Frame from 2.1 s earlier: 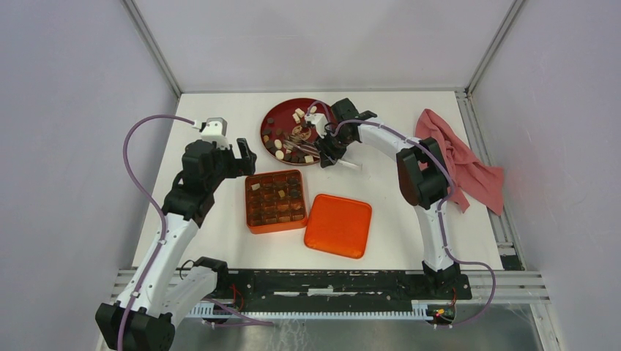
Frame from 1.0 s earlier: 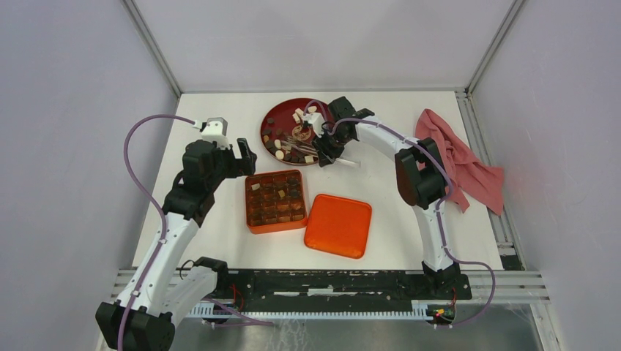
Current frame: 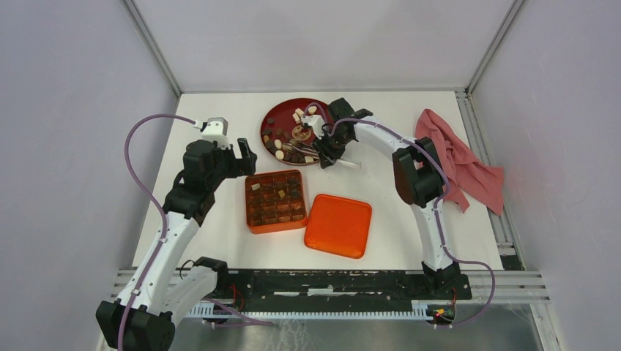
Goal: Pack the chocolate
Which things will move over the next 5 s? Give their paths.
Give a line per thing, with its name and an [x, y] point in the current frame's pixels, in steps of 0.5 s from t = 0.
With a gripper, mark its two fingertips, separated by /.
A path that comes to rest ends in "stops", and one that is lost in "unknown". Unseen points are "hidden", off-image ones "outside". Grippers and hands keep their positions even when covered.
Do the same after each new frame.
metal tongs: [323, 155] [328, 152] [336, 144] [337, 143] [332, 156] [319, 183] [314, 195] [309, 195] [309, 193] [313, 185] [324, 173]
robot's left gripper: [228, 156]/[254, 155] [228, 156]/[254, 155] [228, 156]/[254, 155] [228, 155]/[254, 155] [227, 156]/[253, 155] [217, 155]/[246, 153] [218, 155]/[246, 153] [218, 155]/[246, 153] [218, 155]/[246, 153] [222, 156]/[248, 154] [242, 194]/[254, 189]
robot's right gripper: [322, 166]/[326, 161] [328, 161]/[332, 156] [334, 156]/[337, 151] [334, 156]/[337, 151] [335, 161]/[338, 156] [318, 201]/[318, 193] [315, 204]/[315, 196] [311, 204]/[311, 196] [311, 203]/[312, 193] [312, 198]/[312, 189] [325, 184]/[326, 176]

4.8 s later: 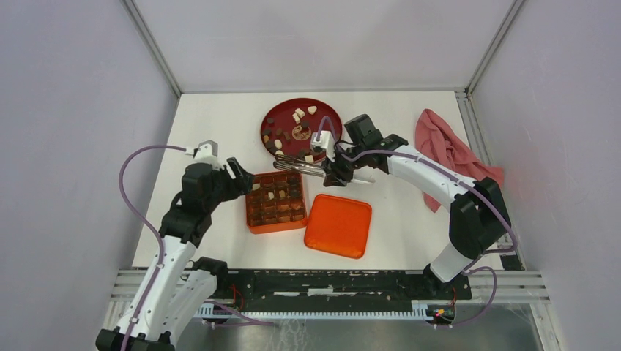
metal tongs: [323, 173] [325, 173] [327, 173] [333, 168] [343, 156] [344, 158] [335, 148] [328, 144] [322, 144] stops
robot's left gripper: [235, 181]/[253, 175] [240, 203]/[252, 199] [246, 197]/[250, 196] [247, 190]/[247, 190] [248, 187]/[248, 187] [250, 197]/[258, 195] [236, 159]/[262, 157] [230, 161]/[257, 159] stops
robot's right gripper: [323, 184]/[325, 176] [327, 184]/[328, 176] [327, 184]/[328, 177] [331, 181]/[333, 174] [341, 170]/[342, 162] [341, 171]/[343, 164] [341, 163]/[344, 156] [323, 154]/[328, 147] [320, 157]/[325, 151] stops

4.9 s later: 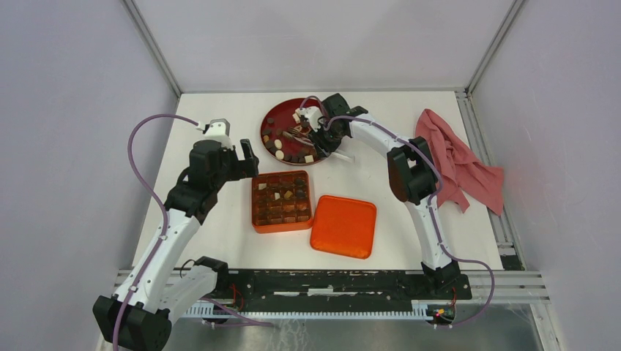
metal tongs: [318, 146] [320, 145] [327, 146] [310, 176] [304, 187] [305, 188] [304, 187] [304, 188] [310, 177] [328, 157] [338, 147]
robot's left gripper: [229, 161]/[256, 159] [229, 161]/[256, 159] [226, 162]/[253, 159] [211, 161]/[239, 156] [207, 162]/[236, 156] [207, 162]/[236, 156] [207, 162]/[236, 156] [207, 162]/[236, 156] [208, 161]/[237, 155] [214, 160]/[243, 155] [219, 161]/[248, 157]
robot's right gripper: [319, 157]/[323, 151] [321, 155]/[324, 151] [326, 156]/[328, 151] [316, 186]/[316, 180] [307, 198]/[308, 192] [308, 198]/[308, 192] [307, 197]/[308, 190] [308, 197]/[308, 189] [311, 190]/[312, 183] [334, 162]/[336, 156] [336, 158]/[339, 152]

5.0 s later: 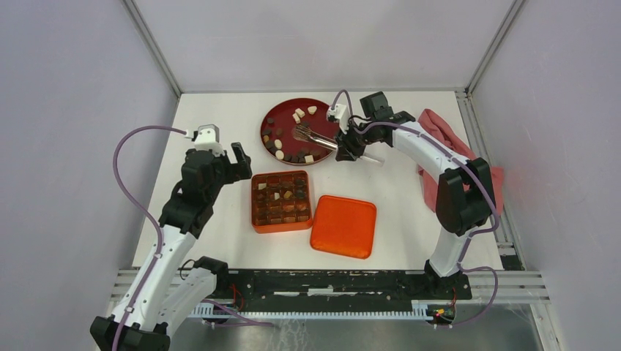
metal tongs: [339, 146] [345, 137] [344, 130] [343, 133] [341, 134] [338, 133] [336, 134] [339, 138] stops
robot's right gripper: [337, 158]/[339, 152] [345, 153]/[348, 147] [342, 141]/[346, 135] [339, 144]/[344, 137] [336, 145]/[342, 138] [335, 144]/[341, 137] [336, 143]/[340, 138] [339, 147]/[343, 143] [343, 153]/[346, 148] stops

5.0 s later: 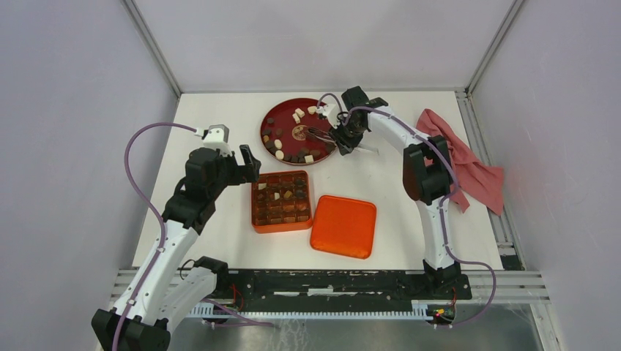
metal tongs: [343, 141] [343, 141] [343, 141] [342, 143] [345, 164] [344, 194] [343, 201] [343, 201] [343, 200] [348, 186] [355, 161]
dark chocolate piece: [311, 130] [311, 130] [311, 130] [306, 132] [301, 155] [299, 191] [298, 199] stops
robot's left gripper: [232, 163]/[258, 162] [232, 163]/[258, 162] [232, 163]/[258, 162] [232, 163]/[258, 162] [233, 163]/[259, 162] [234, 164]/[260, 162] [234, 164]/[260, 162] [234, 164]/[260, 162] [234, 164]/[260, 162] [234, 163]/[260, 162] [247, 157]/[267, 150]
robot's right gripper: [342, 153]/[346, 147] [341, 152]/[345, 146] [341, 152]/[344, 146] [342, 152]/[345, 146] [344, 181]/[345, 174] [345, 212]/[345, 205] [345, 210]/[345, 203] [344, 210]/[345, 203] [344, 211]/[344, 203] [349, 199]/[350, 191] [352, 162]/[355, 156]

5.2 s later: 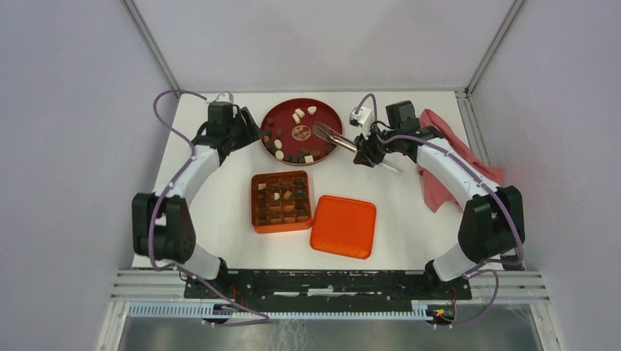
metal tongs: [358, 149] [363, 153] [364, 153] [364, 153] [368, 153] stops
round dark red plate: [301, 131] [301, 131] [301, 131] [304, 130] [315, 134] [325, 142] stops
robot's left gripper: [248, 139]/[262, 132] [258, 132]/[265, 128] [260, 129]/[267, 125] [265, 129]/[267, 128] [278, 138]/[279, 138] [286, 145]/[287, 145] [290, 145]/[296, 144] [275, 133]/[288, 131] [249, 175]/[262, 173] [247, 191]/[252, 190] [252, 192]/[253, 192]
robot's right gripper: [354, 160]/[358, 154] [360, 163]/[363, 158] [360, 164]/[363, 159] [360, 164]/[364, 159] [365, 163]/[368, 157] [368, 166]/[372, 161] [369, 167]/[373, 162] [368, 163]/[372, 158] [367, 169]/[370, 163] stops

